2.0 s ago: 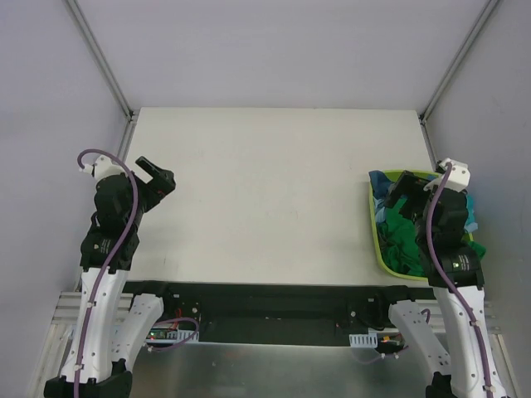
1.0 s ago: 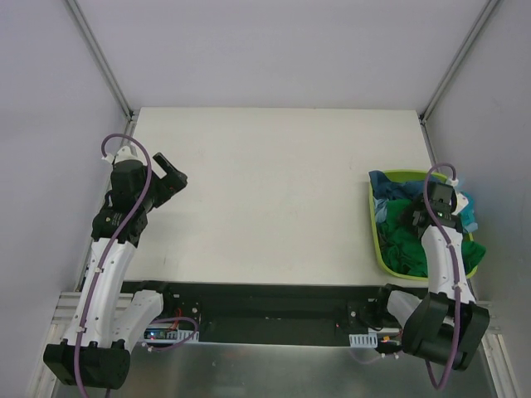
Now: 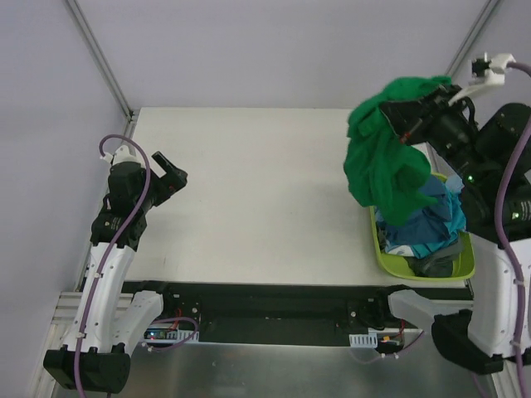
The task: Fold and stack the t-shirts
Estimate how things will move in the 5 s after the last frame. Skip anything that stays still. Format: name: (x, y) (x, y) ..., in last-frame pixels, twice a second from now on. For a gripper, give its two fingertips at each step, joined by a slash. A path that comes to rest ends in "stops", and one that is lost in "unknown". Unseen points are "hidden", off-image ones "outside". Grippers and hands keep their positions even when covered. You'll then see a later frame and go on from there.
green t-shirt: (388, 148) (233, 162) (282, 199) (293, 207) (293, 206) (295, 198) (293, 182) (269, 181) (282, 130) (278, 166) (248, 196)
robot's left gripper: (159, 189)/(184, 172) (155, 194)/(179, 176) (172, 206)/(194, 188) (203, 213)/(225, 200) (214, 207)/(228, 199) (219, 197)/(220, 197) (185, 137)/(186, 136) (144, 100)/(144, 100) (176, 45)/(177, 45) (166, 128)/(167, 128) (142, 175)/(168, 158)
robot's right gripper: (384, 103)/(384, 103) (256, 109)/(256, 109) (328, 179)/(355, 180) (320, 226)/(347, 223) (314, 237)/(340, 238) (323, 230)/(323, 230) (340, 166)/(340, 166) (356, 128)/(356, 128) (328, 68)/(328, 68) (294, 213)/(295, 212) (262, 222)/(287, 215)

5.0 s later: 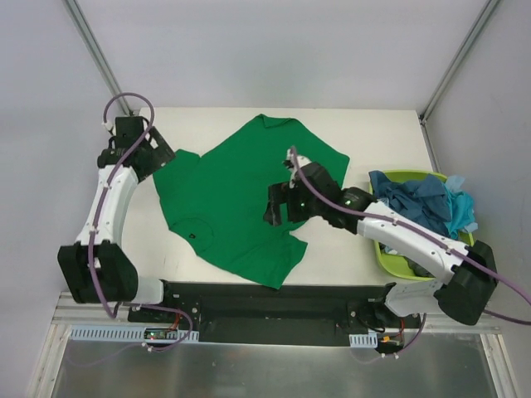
green t-shirt: (246, 197) (246, 197) (244, 198) (237, 203) stops
robot's left gripper: (146, 176)/(171, 159) (184, 218)/(208, 203) (174, 188)/(196, 172) (188, 147)/(207, 133) (184, 179)/(209, 167) (183, 211)/(207, 197) (179, 212)/(202, 198) (181, 212)/(204, 198) (183, 208)/(207, 193) (180, 217)/(204, 203) (178, 217)/(202, 203)
robot's right gripper: (265, 218)/(290, 211) (296, 187)/(320, 186) (292, 205)/(315, 206) (262, 249)/(287, 243) (310, 233)/(337, 234) (275, 173)/(298, 173) (298, 161)/(320, 164) (329, 154)/(353, 158) (310, 243)/(337, 244) (310, 252)/(319, 256) (314, 234)/(314, 234)

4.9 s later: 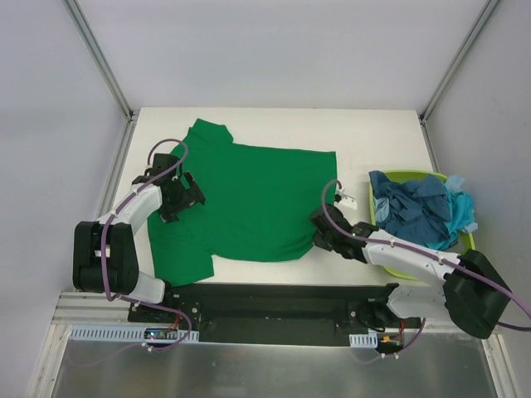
green t-shirt: (235, 201) (230, 197) (230, 197) (230, 197) (230, 198) (235, 202) (237, 204) (238, 204) (242, 196) (253, 183) (256, 180)
robot's left gripper: (178, 217)/(202, 203) (178, 217)/(202, 203) (178, 218)/(202, 204) (178, 219)/(202, 205) (178, 220)/(202, 205) (176, 219)/(200, 205) (176, 216)/(201, 201) (180, 195)/(204, 181) (185, 185)/(207, 171) (195, 169)/(216, 155) (184, 210)/(209, 195)
robot's right gripper: (316, 237)/(316, 237) (294, 200)/(299, 201) (289, 205)/(307, 206) (287, 206)/(299, 207) (291, 207)/(291, 207) (321, 246)/(322, 247) (317, 246)/(345, 250) (298, 202)/(323, 205) (304, 176)/(326, 184) (319, 156)/(339, 165) (327, 188)/(353, 193)

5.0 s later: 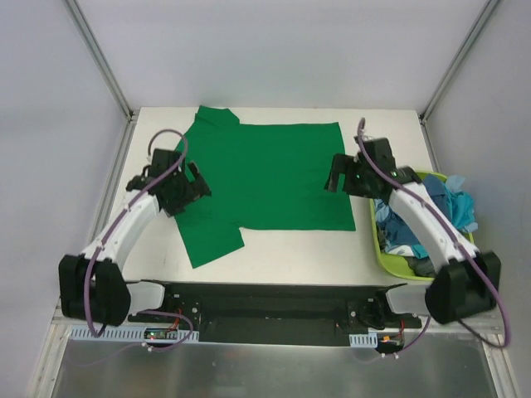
robot's left gripper: (184, 208)/(209, 193) (184, 258)/(207, 241) (188, 265)/(202, 256) (197, 258)/(198, 258) (202, 244)/(202, 243) (202, 235)/(203, 235) (199, 232)/(199, 231) (193, 251)/(194, 251) (203, 210)/(204, 209) (209, 165)/(210, 165) (209, 151)/(209, 150)
robot's right gripper: (327, 187)/(353, 192) (326, 209)/(349, 216) (325, 214)/(348, 221) (328, 216)/(352, 222) (334, 226)/(357, 233) (342, 222)/(356, 228) (347, 225)/(348, 225) (345, 245)/(346, 246) (343, 233)/(343, 233) (345, 210)/(345, 210) (348, 201)/(349, 202)

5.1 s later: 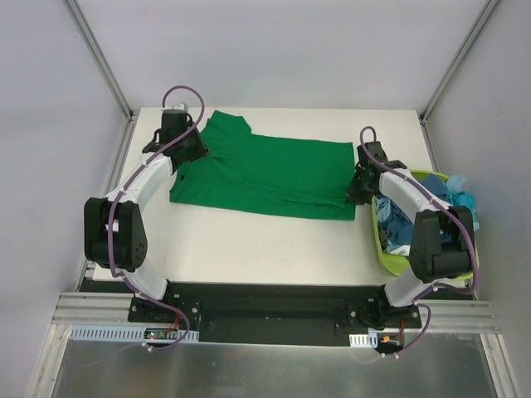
green t-shirt: (261, 172) (261, 169) (261, 169) (260, 176) (253, 202) (250, 217) stops
robot's left gripper: (208, 150)/(209, 150) (205, 143)/(209, 140) (194, 146)/(217, 135) (199, 189)/(219, 175) (185, 236)/(206, 218) (177, 233)/(198, 213) (176, 147)/(202, 137) (188, 149)/(207, 145) (188, 154)/(201, 152) (197, 154)/(198, 154) (197, 154)/(198, 154)
robot's right gripper: (349, 201)/(350, 202) (351, 188)/(355, 190) (327, 174)/(351, 183) (310, 196)/(334, 202) (309, 229)/(333, 233) (312, 229)/(337, 233) (320, 205)/(345, 208) (322, 204)/(347, 206) (322, 205)/(347, 208) (322, 201)/(347, 204) (320, 160)/(343, 165)

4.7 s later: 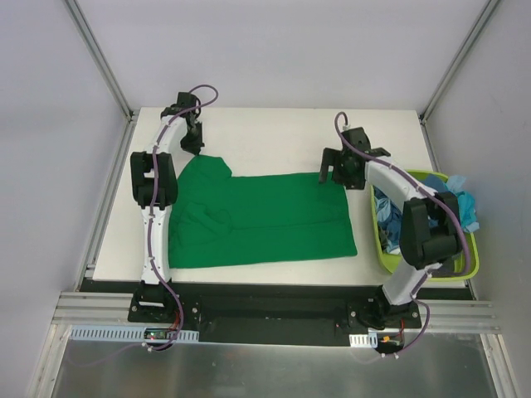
green t-shirt: (250, 217) (250, 217) (250, 217) (251, 217) (254, 221) (256, 228) stops
robot's left gripper: (197, 154)/(198, 154) (197, 154)/(198, 154) (198, 154)/(198, 154) (199, 158)/(199, 158) (194, 187)/(195, 187) (182, 205)/(183, 205) (171, 208)/(171, 207) (169, 240)/(178, 231) (186, 219)/(208, 202) (204, 221)/(227, 210) (216, 242)/(239, 236)
robot's right gripper: (321, 182)/(347, 187) (326, 167)/(344, 170) (336, 172)/(339, 173) (335, 178)/(335, 178) (330, 188)/(330, 188) (337, 193)/(337, 193) (343, 196)/(343, 196) (344, 199)/(349, 200) (314, 198)/(338, 195) (307, 217)/(330, 218) (308, 217)/(331, 218)

